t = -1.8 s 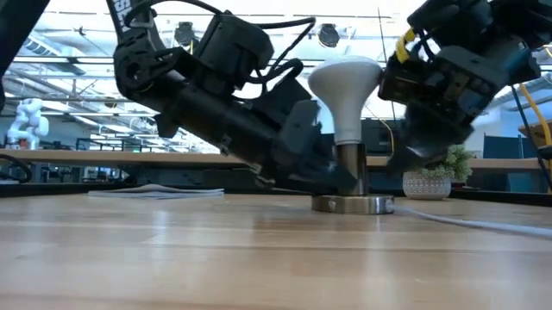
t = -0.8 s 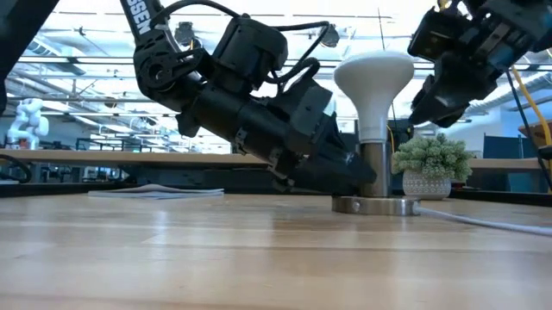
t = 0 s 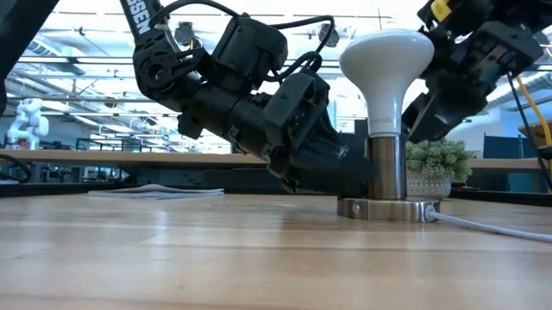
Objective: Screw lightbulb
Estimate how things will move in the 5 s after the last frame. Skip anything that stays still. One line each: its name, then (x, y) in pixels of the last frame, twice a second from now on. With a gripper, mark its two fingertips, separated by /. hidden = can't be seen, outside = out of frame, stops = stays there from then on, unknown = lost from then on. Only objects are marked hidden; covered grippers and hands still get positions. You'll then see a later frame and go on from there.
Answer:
white light bulb: (386, 84) (386, 84) (382, 84) (372, 88) (363, 96) (361, 97) (356, 97) (341, 97) stops
metal lamp base with cord: (387, 185) (387, 185) (388, 185) (380, 184) (365, 183) (360, 183) (354, 183) (339, 183) stops
robot's left gripper: (355, 219)/(365, 206) (355, 219)/(366, 206) (357, 213)/(370, 200) (352, 211)/(372, 196) (339, 203)/(365, 192) (338, 204)/(364, 193) (337, 203)/(362, 195) (319, 185)/(338, 186) (265, 151)/(279, 150) (239, 118)/(249, 107) (238, 104)/(223, 86)
robot's right gripper: (413, 139)/(412, 140) (411, 119)/(396, 136) (396, 118)/(380, 134) (381, 133)/(371, 144) (366, 139)/(363, 145) (368, 137)/(363, 145) (385, 140)/(378, 149) (395, 136)/(389, 146) (396, 138)/(391, 149) (378, 113)/(375, 129) (395, 126)/(390, 138)

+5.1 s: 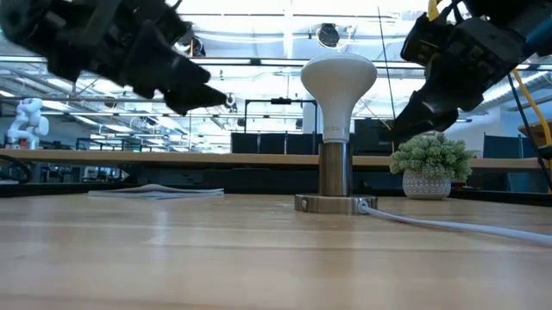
robot's left gripper: (228, 102)/(211, 81) (190, 130)/(170, 113) (197, 109)/(178, 90) (200, 96)/(181, 75) (202, 99)/(189, 77) (195, 99)/(191, 92) (192, 94)/(192, 94) (217, 126)/(217, 126) (247, 132)/(247, 132) (257, 126)/(257, 126) (287, 135)/(287, 135)
robot's right gripper: (396, 126)/(390, 137) (412, 121)/(405, 139) (416, 122)/(408, 140) (409, 94)/(400, 116) (406, 135)/(404, 146) (406, 142)/(406, 143) (406, 143)/(406, 143) (405, 143)/(404, 143) (413, 147)/(413, 147) (434, 178)/(434, 178) (441, 196)/(441, 196)

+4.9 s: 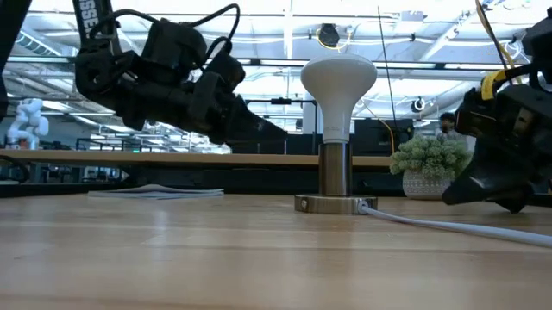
robot's left gripper: (287, 138)/(287, 138) (286, 138)/(286, 138) (286, 140)/(286, 140) (286, 140)/(286, 140) (286, 142)/(286, 142) (284, 146)/(284, 146) (285, 144)/(285, 144) (295, 131)/(295, 131) (312, 135)/(312, 135) (328, 133)/(328, 133) (330, 127)/(330, 127)
robot's right gripper: (443, 200)/(443, 200) (441, 195)/(441, 195) (436, 193)/(436, 193) (438, 195)/(438, 195) (438, 195)/(438, 195) (438, 195)/(438, 195) (431, 188)/(431, 188) (382, 126)/(382, 126) (369, 113)/(369, 113) (367, 130)/(367, 130) (350, 133)/(350, 133)

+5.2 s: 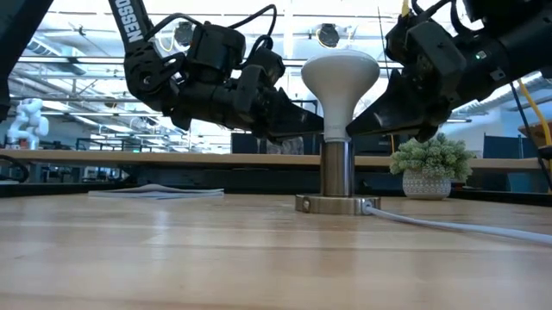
white light bulb: (339, 95) (342, 94) (343, 93) (338, 94) (338, 94) (338, 94) (336, 94) (328, 94) (319, 94) (320, 91) (318, 81)
robot's left gripper: (330, 126)/(330, 126) (328, 131)/(328, 131) (323, 127)/(323, 127) (320, 134)/(320, 134) (324, 122)/(324, 122) (324, 121)/(324, 121) (325, 120)/(325, 120) (325, 120)/(325, 120) (326, 117)/(326, 117) (326, 113)/(326, 113) (325, 107)/(325, 107)
robot's right gripper: (349, 132)/(349, 132) (350, 139)/(350, 139) (354, 144)/(354, 144) (364, 127)/(364, 127) (368, 133)/(368, 133) (366, 117)/(367, 132) (354, 110)/(364, 131) (329, 111)/(342, 119) (321, 119)/(332, 125) (319, 119)/(329, 124) (319, 109)/(327, 113)

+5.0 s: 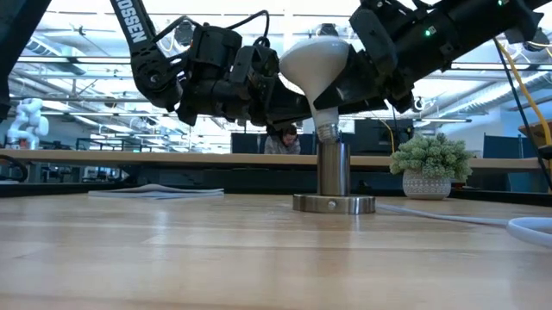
white light bulb: (318, 81) (350, 66) (416, 135) (433, 169) (426, 173) (424, 177) stops
robot's left gripper: (325, 107)/(325, 107) (319, 122)/(319, 122) (320, 120)/(320, 120) (321, 115)/(321, 115) (308, 99)/(308, 99) (305, 108)/(305, 108) (262, 79)/(262, 79) (199, 72)/(199, 72) (152, 40)/(152, 40) (137, 69)/(137, 69) (149, 83)/(149, 83)
robot's right gripper: (319, 109)/(327, 113) (347, 89)/(355, 93) (424, 148)/(435, 152) (448, 183)/(459, 183) (439, 184)/(449, 184) (434, 183)/(447, 184) (441, 124)/(448, 131) (434, 73)/(434, 73) (432, 93)/(432, 93) (429, 81)/(429, 81) (428, 80)/(428, 80)

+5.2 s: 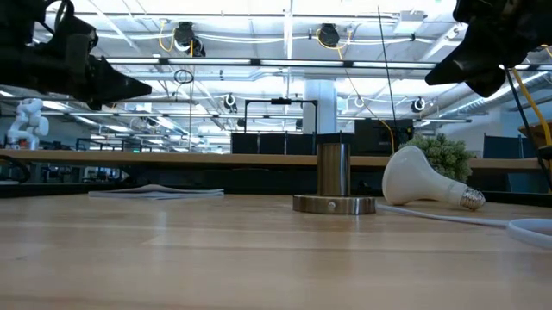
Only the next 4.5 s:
robot's right gripper: (428, 80)/(428, 80) (427, 81)/(427, 81) (405, 62)/(405, 62) (423, 64)/(423, 64) (446, 54)/(446, 54) (438, 70)/(438, 70) (445, 75)/(445, 75) stops

